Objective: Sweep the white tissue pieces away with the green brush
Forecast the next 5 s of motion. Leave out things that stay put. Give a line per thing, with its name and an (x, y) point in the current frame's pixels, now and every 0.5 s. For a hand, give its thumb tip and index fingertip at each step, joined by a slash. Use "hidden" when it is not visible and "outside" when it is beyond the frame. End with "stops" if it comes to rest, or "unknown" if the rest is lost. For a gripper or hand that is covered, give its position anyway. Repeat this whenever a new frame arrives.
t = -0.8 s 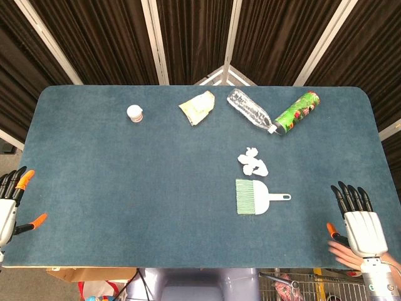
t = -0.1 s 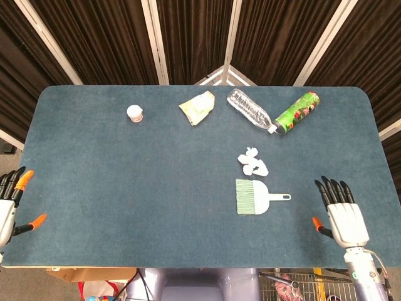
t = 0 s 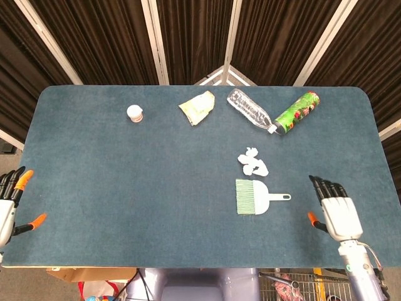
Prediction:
green hand brush: (260, 197) (260, 197) (260, 197) (260, 197) (256, 194) (249, 182) (247, 172) (250, 166) (276, 159) (298, 150) (263, 150)
crumpled white tissue wad: (252, 152) (252, 152) (252, 152) (252, 152) (252, 152) (252, 152) (252, 152) (252, 152) hidden (273, 144) hidden
long twisted white tissue: (254, 165) (254, 165) (254, 165) (254, 165) (254, 165) (254, 165) (254, 165) (254, 165) hidden (271, 161) (271, 161)
small white tissue ball: (248, 170) (248, 170) (248, 170) (248, 170) (248, 170) (248, 170) hidden hidden (256, 169) (266, 167) (266, 167)
left robot hand: (46, 214)/(33, 171) (46, 214)/(33, 170) (48, 214)/(35, 170) (49, 214)/(37, 170) (50, 214)/(38, 170) (50, 214)/(39, 170) (51, 215)/(40, 171) (53, 216)/(41, 171) (54, 217)/(43, 172) stops
right robot hand: (309, 213)/(310, 176) (285, 209)/(284, 190) (282, 206)/(281, 190) (280, 205)/(280, 191) (276, 199)/(276, 186) (271, 189)/(272, 174) (268, 177)/(266, 164) (266, 169)/(264, 156) (294, 164)/(293, 150) (315, 155)/(312, 142) (276, 153)/(274, 140)

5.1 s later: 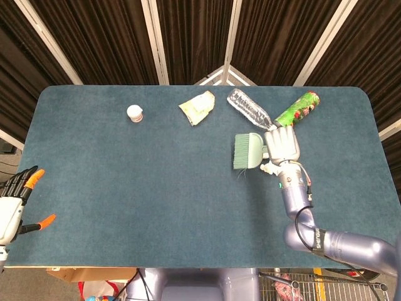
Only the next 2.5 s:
green hand brush: (256, 150) (264, 161) (296, 154) (297, 159) (277, 176) (246, 198)
crumpled white tissue wad: hidden (273, 144) (281, 140) (285, 141) stops
long twisted white tissue: (271, 161) (271, 161) (283, 161) hidden hidden (300, 164)
small white tissue ball: (266, 167) hidden (283, 174) (300, 182) (309, 187) (308, 189)
right robot hand: (269, 152)/(267, 139) (278, 161)/(275, 149) (309, 155)/(306, 144) (315, 161)/(312, 148) (297, 178)/(294, 163) (266, 199)/(263, 184)

